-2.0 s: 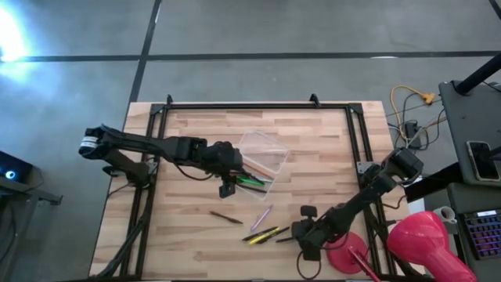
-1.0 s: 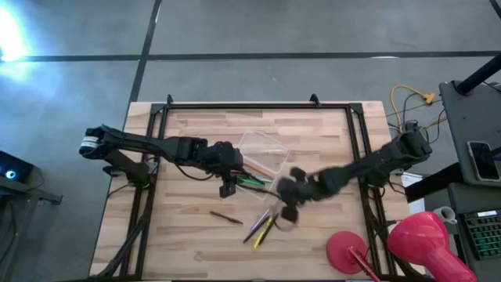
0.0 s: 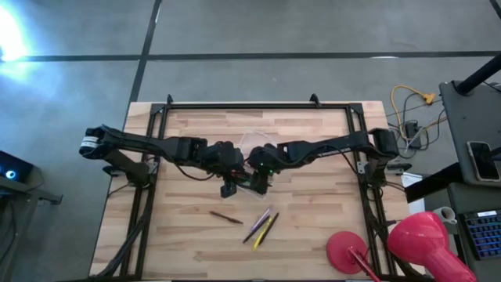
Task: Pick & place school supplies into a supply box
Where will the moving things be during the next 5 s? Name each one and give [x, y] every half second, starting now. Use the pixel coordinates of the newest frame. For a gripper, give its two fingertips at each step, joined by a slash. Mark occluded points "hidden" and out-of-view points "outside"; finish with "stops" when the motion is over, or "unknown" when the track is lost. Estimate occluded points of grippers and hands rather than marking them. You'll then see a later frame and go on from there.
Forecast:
brown pen: [226, 217] [226, 217] [226, 217] [226, 217] [226, 217] [226, 217] [226, 217] [226, 217] [226, 217] [228, 211] [236, 187]
robot's left gripper: [243, 170]/[245, 180] [243, 170]/[245, 180] [243, 170]/[245, 180] [243, 170]/[245, 180] [243, 170]/[245, 179] [256, 165]/[257, 175] [219, 192]/[219, 202] [219, 212]/[217, 222] [230, 211]/[228, 220] [222, 214]/[222, 214] [243, 178]/[243, 178]
robot's right gripper: [251, 176]/[254, 170] [253, 179]/[256, 171] [266, 177]/[268, 169] [264, 188]/[266, 182] [258, 173]/[260, 166] [272, 181]/[274, 175] [291, 201]/[293, 196] [300, 210]/[302, 205] [299, 211]/[301, 206] [300, 210]/[301, 206] [298, 198]/[299, 195]

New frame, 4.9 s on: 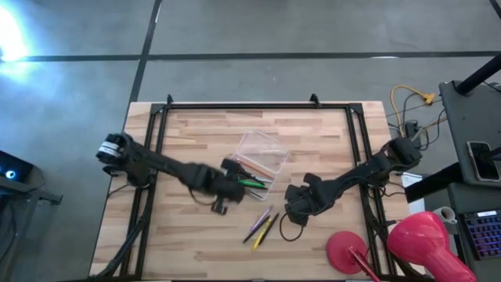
brown pen: [235, 189] [243, 178] [249, 170] stops
lavender pen: [261, 219] [261, 219] [261, 219] [261, 219] [261, 218] [259, 209] stops
yellow pen: [262, 233] [262, 233] [262, 233] [262, 233] [259, 230] [246, 216] [243, 212] [243, 212] [243, 212] [241, 212] hidden
black pen: [269, 229] [269, 229] [269, 229] [269, 229] [267, 226] [266, 211] [255, 183] [252, 178] stops
black pen: [257, 230] [257, 230] [257, 230] [257, 230] [255, 226] [249, 212] [247, 208] stops
robot's left gripper: [236, 188]/[236, 188] [245, 164]/[244, 170] [236, 174]/[239, 183] [219, 193]/[224, 202] [219, 196]/[223, 204] [219, 196]/[223, 204] [220, 191]/[225, 199] [231, 193]/[233, 202] [243, 207]/[243, 217] [242, 213]/[242, 220] [227, 220]/[227, 221]
robot's right gripper: [297, 201]/[298, 197] [304, 198]/[306, 195] [293, 216]/[291, 213] [282, 221]/[277, 214] [276, 224]/[273, 218] [276, 217]/[276, 217] [257, 176]/[258, 176] [256, 186]/[258, 180] [277, 181]/[279, 173] [285, 184]/[287, 176] [284, 179]/[285, 172]

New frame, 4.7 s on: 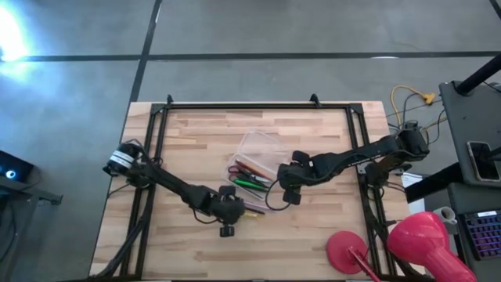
lavender pen: [258, 207] [258, 207] [258, 207] [258, 207] [258, 207] [258, 207] [260, 206] [267, 197] [262, 186] [256, 181] [255, 181]
yellow pen: [240, 212] hidden [240, 174] [242, 178] stops
robot's left gripper: [236, 217]/[236, 219] [227, 200]/[227, 200] [239, 172]/[239, 175] [244, 169]/[244, 173] [234, 193]/[235, 197] [225, 203]/[226, 207] [225, 203]/[225, 207] [224, 202]/[225, 206] [230, 204]/[231, 208] [237, 208]/[237, 212] [246, 212]/[246, 217]
robot's right gripper: [285, 183]/[286, 175] [281, 174]/[284, 168] [284, 175]/[287, 169] [285, 199]/[286, 192] [277, 212]/[278, 204] [269, 213]/[269, 206] [268, 209]/[268, 208] [273, 202]/[273, 202] [258, 183]/[259, 180] [270, 190]/[272, 182] [281, 192]/[283, 181]

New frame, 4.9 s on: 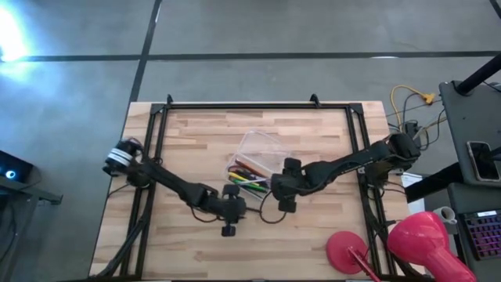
black pen: [245, 208] [245, 208] [244, 209] [244, 191] [248, 176] [251, 170] stops
robot's left gripper: [245, 212]/[245, 217] [247, 208]/[247, 212] [240, 209]/[240, 212] [234, 203]/[234, 204] [245, 171]/[245, 172] [243, 164]/[244, 169] [230, 159]/[232, 164] [210, 158]/[212, 161] [208, 158]/[209, 161] [208, 168]/[206, 170] [221, 162]/[220, 165]
robot's right gripper: [279, 192]/[280, 181] [290, 192]/[292, 181] [292, 192]/[294, 181] [291, 188]/[293, 178] [290, 177]/[293, 168] [289, 175]/[294, 166] [280, 164]/[284, 156] [305, 135]/[309, 127] [312, 148]/[313, 140] [305, 145]/[305, 140] [306, 121]/[308, 120]

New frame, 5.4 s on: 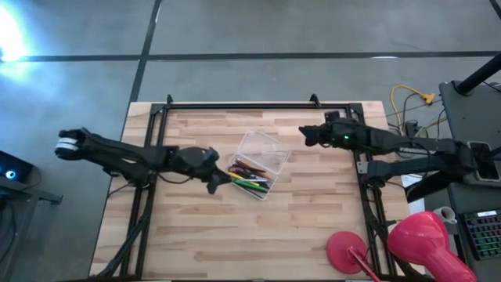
clear plastic supply box: [256, 165] [256, 165] [256, 165] [256, 165] [256, 166] [255, 168] [253, 172] [250, 176] [250, 180] stops
robot's left gripper: [230, 177]/[231, 180] [221, 193]/[222, 193] [223, 198]/[223, 198] [234, 198]/[234, 198] [235, 196]/[235, 196] [235, 195]/[235, 195] [237, 193]/[237, 193] [237, 193]/[237, 193] [238, 190]/[238, 190] [238, 188]/[238, 188] [239, 186]/[239, 186]
robot's right gripper: [299, 128]/[304, 127] [298, 135]/[298, 135] [286, 144]/[286, 144] [279, 140]/[279, 140] [286, 139]/[286, 139] [278, 149]/[278, 149] [273, 158]/[273, 158] [262, 161]/[262, 161] [259, 179]/[259, 179] [256, 188]/[256, 188] [246, 187]/[246, 187]

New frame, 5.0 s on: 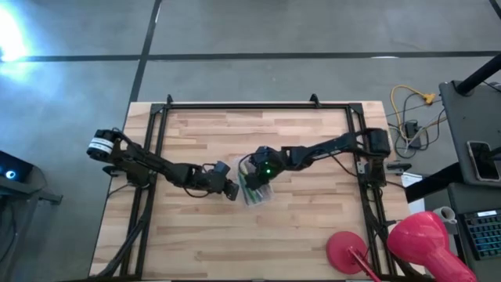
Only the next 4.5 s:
clear plastic supply box: [252, 182] [250, 186] [251, 186] [252, 185] [253, 184] [253, 184] [253, 186] [253, 187] [254, 190] [253, 193]
yellow pen: [244, 183] [243, 187] [243, 187] [244, 187] [245, 186] [245, 186] [245, 187] [246, 189] [246, 192] [245, 194]
green marker: [249, 190] [247, 195] [248, 195] [248, 194] [250, 193] [250, 193] [250, 194] [250, 196] [250, 199] [250, 201]
robot's left gripper: [239, 186]/[239, 186] [236, 188]/[236, 188] [235, 188]/[235, 188] [234, 194]/[234, 194] [238, 184]/[238, 184] [240, 184]/[240, 184] [235, 195]/[235, 195] [233, 191]/[233, 191] [234, 194]/[234, 194] [238, 198]/[238, 198]
robot's right gripper: [246, 187]/[246, 187] [243, 192]/[243, 192] [244, 191]/[244, 191] [245, 191]/[245, 191] [246, 192]/[246, 192] [246, 192]/[246, 192] [248, 187]/[248, 186] [250, 175]/[250, 175] [248, 198]/[248, 198] [247, 196]/[247, 196]

